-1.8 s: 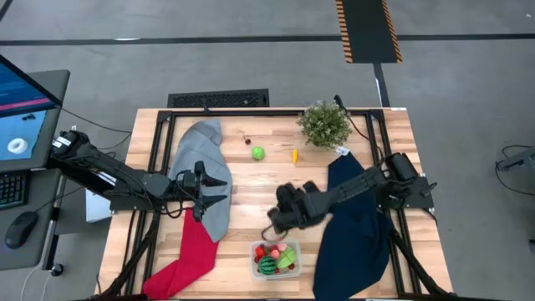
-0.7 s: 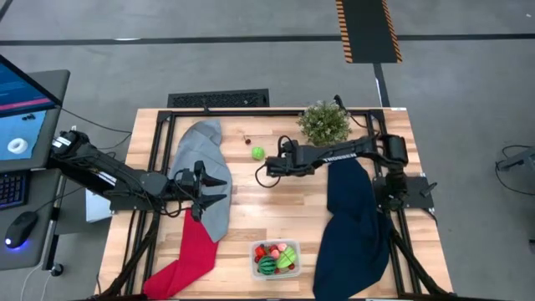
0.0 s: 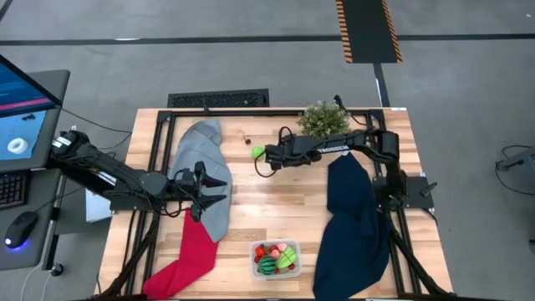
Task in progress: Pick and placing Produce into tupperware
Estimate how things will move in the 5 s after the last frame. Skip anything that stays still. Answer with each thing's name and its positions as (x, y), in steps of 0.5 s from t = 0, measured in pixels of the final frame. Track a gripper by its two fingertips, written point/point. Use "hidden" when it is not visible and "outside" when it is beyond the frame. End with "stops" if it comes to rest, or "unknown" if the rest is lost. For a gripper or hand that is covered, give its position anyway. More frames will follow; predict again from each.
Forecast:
robot's right gripper: (290, 159)/(298, 157) (290, 158)/(298, 156) (290, 158)/(298, 157) (291, 162)/(298, 161) (292, 165)/(297, 160) (288, 162)/(290, 156) (293, 154)/(295, 148) (288, 151)/(290, 146) (291, 153)/(293, 148) (289, 155)/(291, 150) (291, 151)/(294, 146)

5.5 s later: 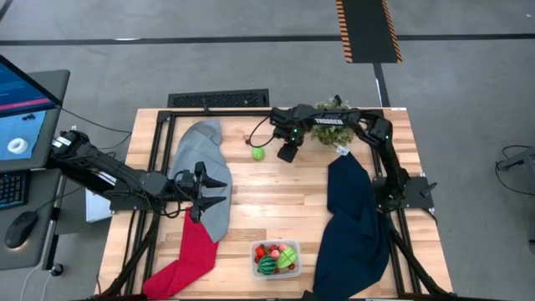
robot's left gripper: (227, 185)/(226, 197) (227, 185)/(227, 197) (228, 187)/(226, 199) (227, 187)/(226, 199) (227, 183)/(226, 196) (226, 183)/(225, 195) (230, 167)/(233, 176) (251, 154)/(258, 163) (254, 138)/(268, 145) (255, 139)/(270, 143) (249, 146)/(264, 150)
robot's right gripper: (291, 153)/(293, 148) (292, 154)/(293, 152) (287, 168)/(287, 168) (278, 217)/(278, 216) (281, 255)/(281, 253) (279, 256)/(281, 245) (265, 265)/(266, 251) (280, 284)/(281, 269) outside/(299, 294) stops

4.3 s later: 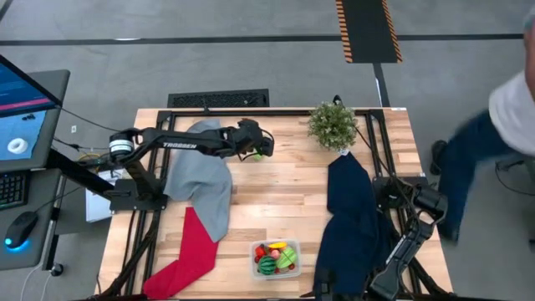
small round green toy fruit: (258, 153) (258, 153) (258, 153) (258, 153) hidden (269, 155) stops
robot's left gripper: (256, 136)/(270, 141) (252, 144)/(266, 148) (250, 147)/(264, 150) (252, 150)/(266, 153) (254, 148)/(268, 152) (260, 152)/(273, 158) (262, 146)/(274, 153) (263, 147)/(274, 153) (263, 149)/(274, 155) (264, 151)/(273, 156) (265, 154)/(273, 159)

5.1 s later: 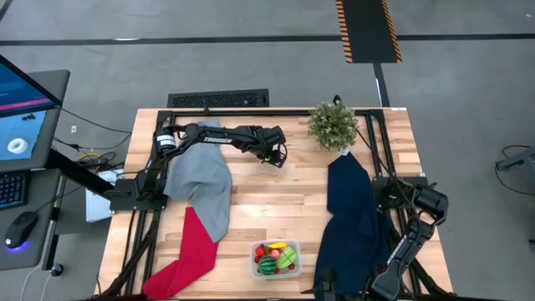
small round green toy fruit: (270, 154) hidden hidden hidden (293, 190) (283, 230) (278, 244) (280, 248) stops
robot's left gripper: (265, 154)/(274, 160) (270, 161)/(277, 167) (282, 163)/(289, 171) (290, 170)/(295, 180) (291, 187)/(294, 197) (282, 222)/(283, 234) (276, 238)/(276, 251) (276, 236)/(276, 251) (277, 241)/(276, 260) (274, 206)/(275, 226) (266, 168)/(268, 187)
robot's right gripper: outside/(301, 294) outside/(317, 285) outside (319, 273)/(312, 256) (338, 210)/(336, 196) (337, 211)/(335, 199) stops

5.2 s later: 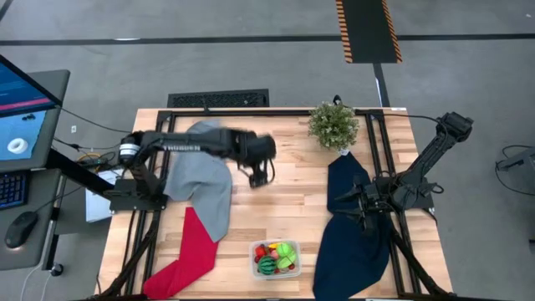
robot's left gripper: (261, 158)/(265, 174) (258, 139)/(262, 153) (240, 126)/(247, 137) (243, 134)/(249, 145) (244, 133)/(250, 144) (243, 135)/(249, 144) (244, 139)/(246, 141) (243, 140)/(244, 142) (253, 147)/(254, 149) (263, 198)/(263, 201) (272, 252)/(271, 255)

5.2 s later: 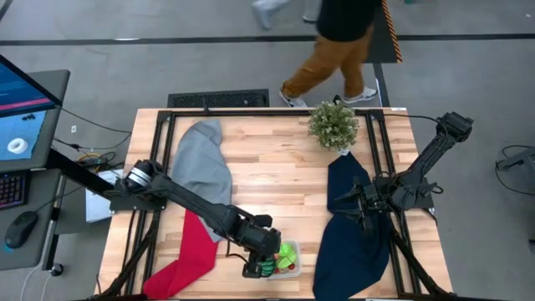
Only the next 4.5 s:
robot's left gripper: (269, 254)/(268, 257) (269, 254)/(268, 259) (272, 248)/(270, 260) (291, 238)/(288, 252) (279, 271)/(268, 285) (275, 207)/(267, 222) (229, 184)/(224, 197) (207, 184)/(202, 197) (209, 180)/(207, 191) (210, 172)/(209, 183)
robot's right gripper: (335, 211)/(333, 200) (335, 211)/(333, 200) (335, 211)/(333, 200) (334, 209)/(332, 198) (335, 208)/(332, 196) (349, 192)/(346, 178) (354, 190)/(351, 177) (341, 182)/(342, 170) (333, 176)/(334, 165) (333, 158)/(337, 148)

